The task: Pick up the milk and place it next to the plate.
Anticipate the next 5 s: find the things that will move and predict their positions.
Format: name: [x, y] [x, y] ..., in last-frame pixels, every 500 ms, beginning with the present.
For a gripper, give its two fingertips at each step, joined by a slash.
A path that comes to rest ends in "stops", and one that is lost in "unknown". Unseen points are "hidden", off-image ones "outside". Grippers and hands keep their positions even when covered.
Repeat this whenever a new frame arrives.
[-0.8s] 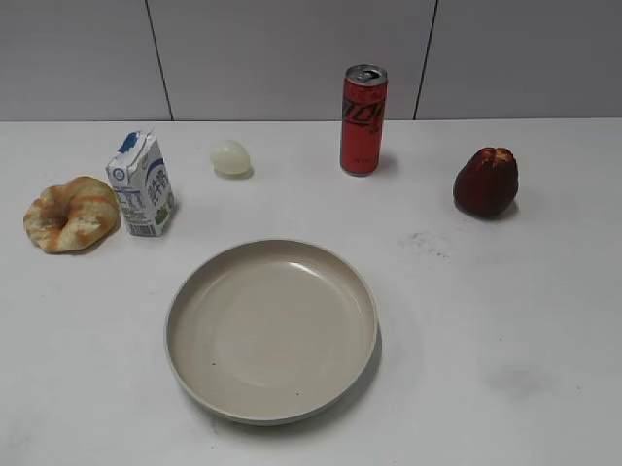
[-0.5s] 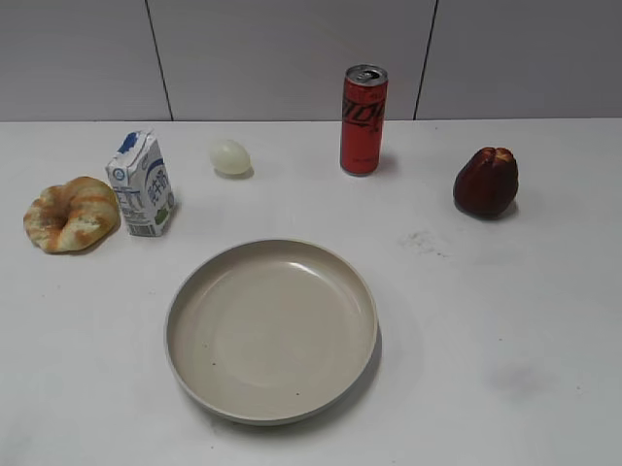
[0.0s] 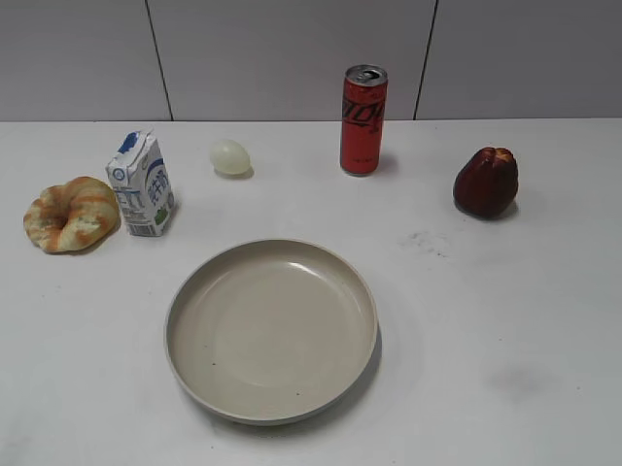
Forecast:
white and blue milk carton: [142, 184] [142, 184] [142, 184] [142, 184] [142, 184] [153, 169] [177, 133] [239, 145] [263, 185] [261, 208] [259, 214]
robot's left gripper: outside outside [32, 108]/[92, 114] [106, 148]/[156, 158] [124, 188]/[167, 195] [135, 188]/[157, 191] [161, 145]/[184, 149] [236, 142]/[251, 155] [261, 180]/[269, 196] [264, 196]/[270, 216] [260, 140]/[273, 175]

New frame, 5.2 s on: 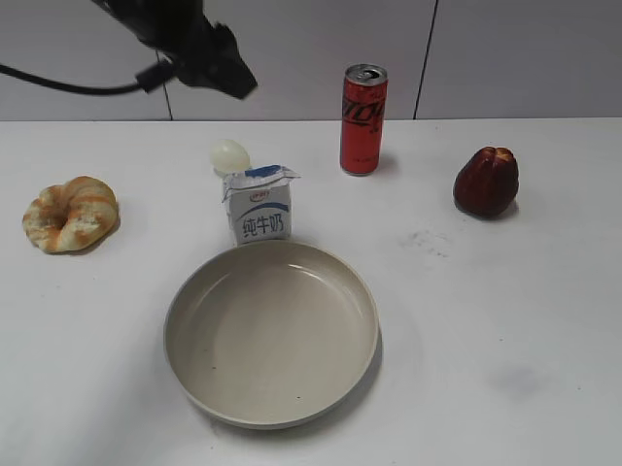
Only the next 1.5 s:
robot's left gripper: [220, 57]/[245, 91] outside/[21, 60] outside outside

